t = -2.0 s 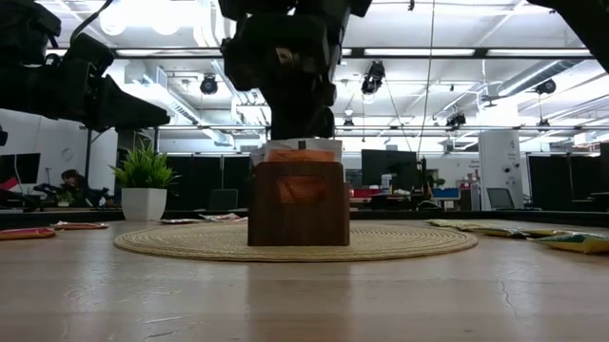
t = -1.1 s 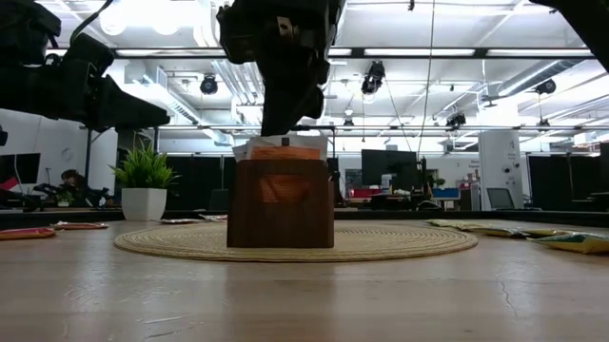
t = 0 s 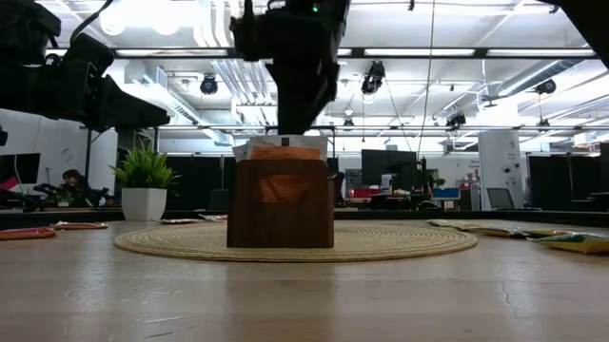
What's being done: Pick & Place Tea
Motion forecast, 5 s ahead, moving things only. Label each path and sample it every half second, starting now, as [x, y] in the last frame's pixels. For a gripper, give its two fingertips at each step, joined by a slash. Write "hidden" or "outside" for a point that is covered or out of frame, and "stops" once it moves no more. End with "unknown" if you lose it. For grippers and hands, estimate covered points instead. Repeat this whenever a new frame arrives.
robot's right gripper: [286, 143]/[291, 145] [278, 143]/[282, 149] [277, 111]/[280, 120] [312, 92]/[313, 99] [359, 111]/[362, 111] [387, 113]/[396, 113] [427, 139]/[447, 139] [408, 115]/[431, 119] [433, 172]/[457, 175] [447, 218]/[472, 216] [440, 233]/[463, 231]

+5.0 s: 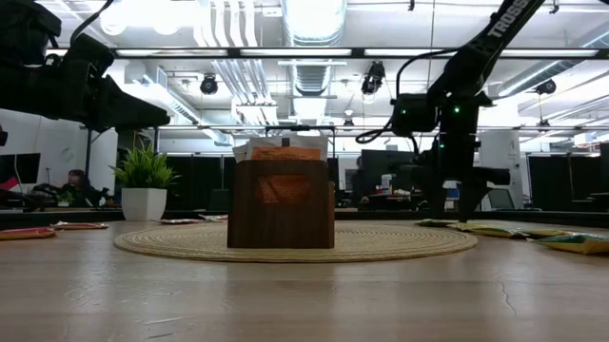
yellow tea packet: [440, 224] [441, 224] [441, 224] [439, 222] [425, 207] [393, 172] [360, 137] [358, 128] [353, 120] [338, 109] [323, 107]
robot's right gripper: [440, 233]/[463, 231] [434, 218]/[457, 218] [434, 223]/[458, 224] [428, 228]/[446, 228] [434, 223]/[435, 223] [390, 186]/[390, 186] [351, 128]/[352, 128] [361, 121]/[361, 121] [350, 112]/[350, 112] [330, 99]/[330, 98] [330, 110]/[330, 110]

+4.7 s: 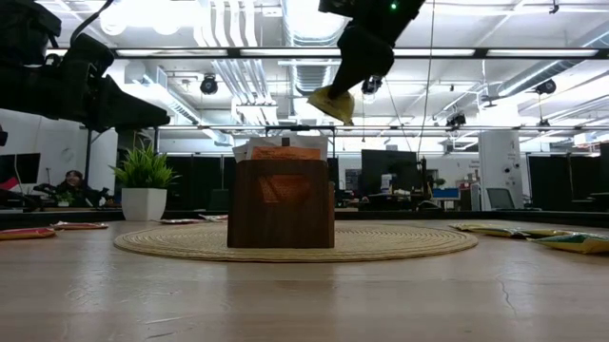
yellow tea packet: [332, 105] [317, 109] [302, 114] [300, 117] hidden hidden hidden hidden hidden hidden hidden
robot's right gripper: [331, 96]/[331, 96] [325, 113]/[325, 113] [302, 105]/[302, 105] [302, 109]/[302, 109] [297, 109]/[297, 109] [279, 143]/[279, 143] [287, 156]/[287, 156] [289, 167]/[289, 167] [294, 171]/[294, 171] [296, 173]/[296, 173] [298, 168]/[298, 168]

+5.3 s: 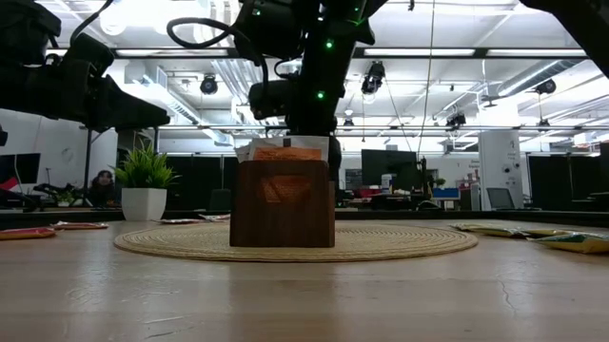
robot's right gripper: [298, 170]/[298, 169] [297, 176]/[297, 166] [312, 172]/[311, 159] [292, 180]/[292, 168] [300, 195]/[298, 183] [299, 189]/[298, 176] [294, 185]/[293, 172] [296, 192]/[296, 178] [291, 172]/[292, 159] [298, 140]/[300, 133] [333, 64]/[325, 71]

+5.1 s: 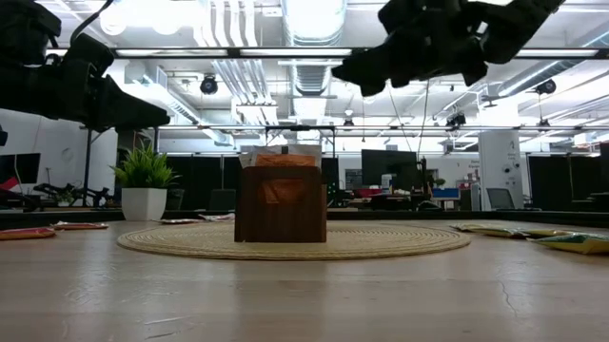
robot's right gripper: [341, 64]/[332, 71] outside outside outside [410, 20]/[394, 43] [470, 152]/[468, 157] [497, 199]/[494, 199] [499, 237]/[496, 234] [495, 239]/[494, 239] [475, 207]/[475, 207] [464, 193]/[463, 193]

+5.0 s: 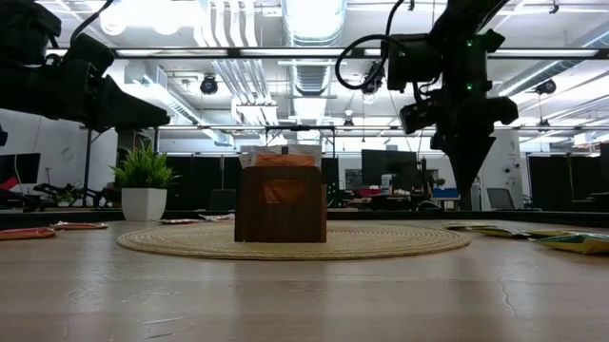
yellow tea packet: [470, 227] [470, 227] [470, 227] [461, 221] [413, 171] [369, 124] [336, 139] hidden hidden hidden hidden
robot's right gripper: [464, 193]/[463, 193] [476, 204]/[466, 204] [492, 236]/[484, 232] [483, 232]/[482, 232] [429, 175]/[429, 175] [384, 120]/[384, 120] [349, 135]/[349, 135] [319, 149]/[319, 149] [314, 170]/[314, 170] [308, 176]/[307, 176] [301, 171]/[300, 170]

